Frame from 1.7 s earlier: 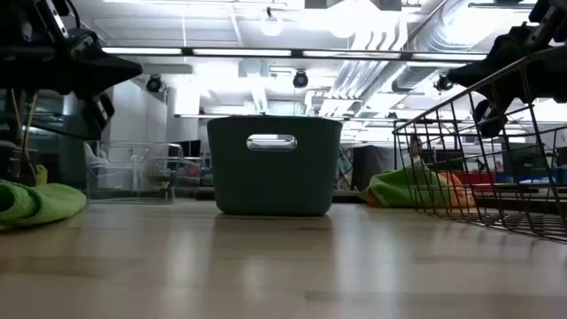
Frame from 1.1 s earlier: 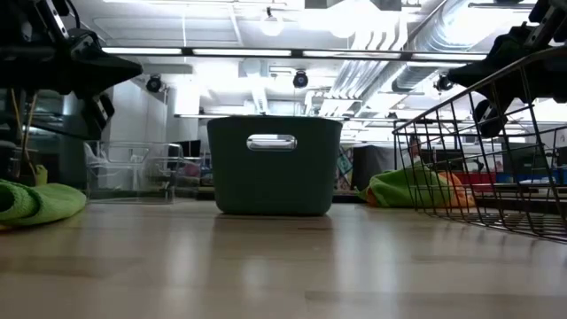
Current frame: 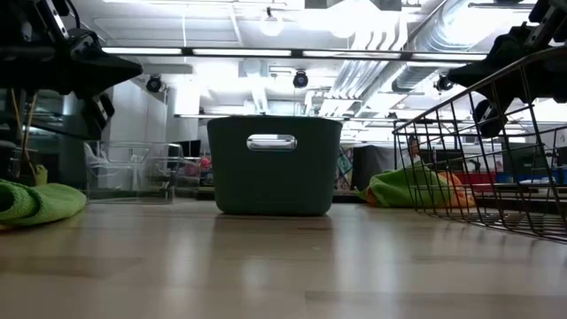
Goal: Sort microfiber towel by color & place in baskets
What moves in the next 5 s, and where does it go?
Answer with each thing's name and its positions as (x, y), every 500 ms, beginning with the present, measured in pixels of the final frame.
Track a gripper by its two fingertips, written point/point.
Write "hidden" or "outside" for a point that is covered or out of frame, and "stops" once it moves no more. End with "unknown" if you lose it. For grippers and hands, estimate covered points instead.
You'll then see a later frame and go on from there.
green microfiber towel: (35, 203) (35, 203) (35, 203) (35, 203) (35, 203) (35, 203) (55, 184) (105, 136) (155, 87) (176, 80) (156, 132)
robot's left gripper: (142, 72)/(142, 72) (142, 72)/(142, 72) (149, 40)/(149, 40) outside (170, 25)/(168, 19) (89, 157)/(75, 148) (75, 189)/(67, 195) (48, 214)/(35, 222) (88, 153)/(87, 153) (185, 14)/(185, 14) (162, 110)/(162, 110)

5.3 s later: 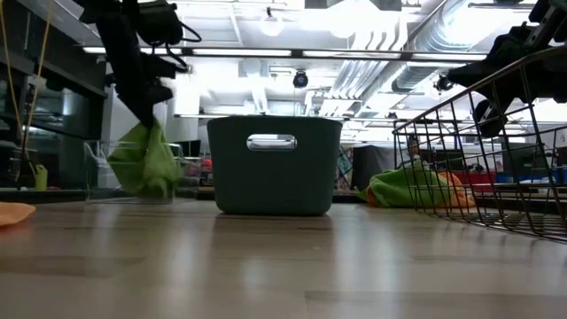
green microfiber towel: (144, 164) (142, 167) (129, 175) stops
green microfiber towel: (408, 188) (408, 188) (408, 188) (408, 188) (408, 188) (408, 188) (408, 188) (389, 157) (332, 85) (225, 53) (233, 41)
robot's left gripper: (149, 125)/(149, 125) (147, 120)/(152, 122) (213, 62)/(220, 47) outside outside outside outside outside outside outside outside
robot's right gripper: (448, 78)/(448, 78) (448, 78)/(448, 78) (448, 78)/(448, 78) (439, 61)/(439, 61) (421, 62)/(423, 66) (414, 146)/(435, 151) (415, 175)/(437, 177) (390, 107)/(391, 108) (328, 31)/(328, 31) outside outside

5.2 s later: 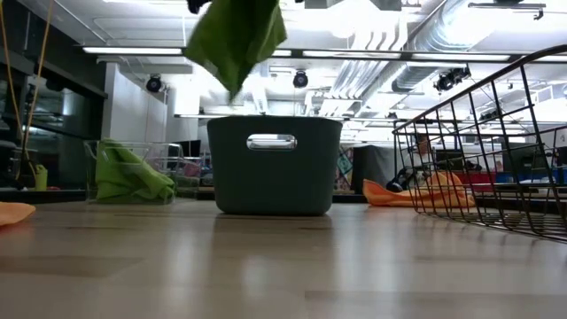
green microfiber towel: (129, 175) (129, 175) (129, 175) (130, 177) (132, 180) (133, 182) (133, 182) (133, 182) (133, 182) (133, 186) (133, 189)
green microfiber towel: (236, 37) (252, 31) (199, 53) (138, 110) (136, 153) (133, 163) (134, 163) (134, 163) (134, 165) (142, 170) (143, 177)
robot's left gripper: outside outside (206, 38)/(206, 38) (162, 92)/(162, 92) (162, 142)/(162, 142) (150, 162)/(150, 162) (157, 134)/(163, 135) (110, 114)/(121, 116) (110, 141)/(118, 145) (154, 166)/(160, 170) (141, 196)/(145, 201)
robot's right gripper: outside outside outside outside outside outside outside outside outside/(317, 6) stops

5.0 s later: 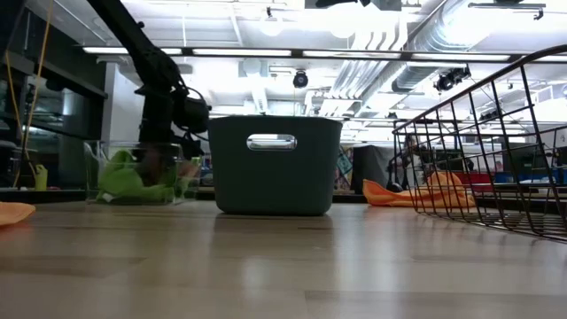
green microfiber towel: hidden hidden hidden hidden hidden hidden hidden hidden (236, 58) (248, 51) (260, 44)
robot's left gripper: (141, 197)/(144, 201) (159, 145)/(162, 148) (186, 90)/(194, 80) (223, 35)/(225, 18) outside outside outside outside outside outside outside
robot's right gripper: outside/(317, 7) outside/(316, 6) (336, 10)/(342, 29) outside outside outside outside outside outside outside outside

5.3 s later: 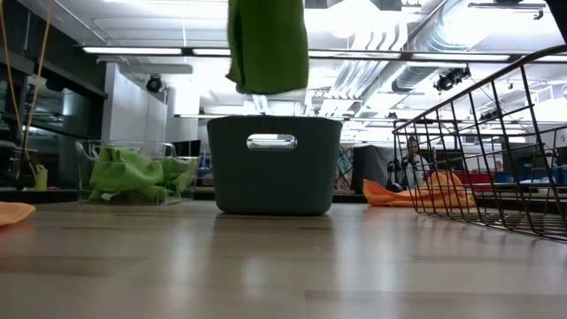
green microfiber towel: (268, 40) (199, 59) (173, 102) (161, 125) (153, 144) (145, 163) (140, 172) (141, 166) stops
robot's left gripper: outside outside (196, 63)/(196, 63) (174, 94)/(174, 94) (143, 143)/(143, 143) (136, 173)/(136, 173) (123, 202)/(123, 202) (148, 167)/(149, 169) (160, 118)/(166, 117) (209, 36)/(214, 19) (192, 2)/outside
robot's right gripper: outside outside outside outside outside outside outside outside outside (350, 78)/(364, 81) (414, 168)/(435, 164)

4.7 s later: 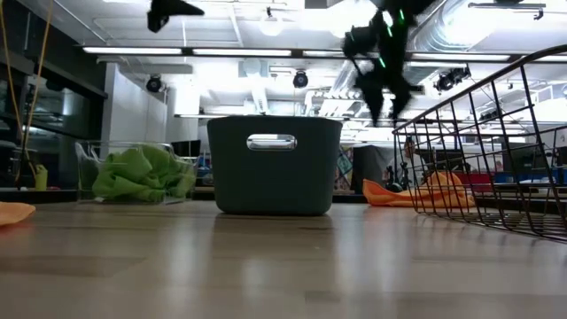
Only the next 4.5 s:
orange microfiber towel: (423, 193) (423, 193) (407, 168) (392, 144) (360, 141) (318, 153) (276, 165) hidden hidden hidden
robot's left gripper: (203, 14)/outside (191, 1)/outside outside outside outside outside outside (188, 15)/outside (58, 110)/(57, 94) outside
robot's right gripper: (377, 129)/(394, 128) (418, 181)/(441, 178) (432, 204)/(454, 201) (425, 179)/(426, 179) (354, 36)/(354, 36) (297, 93)/(297, 93) (281, 100)/(295, 112) (283, 39)/(296, 54) (306, 31)/(317, 42) (315, 38)/(324, 48)

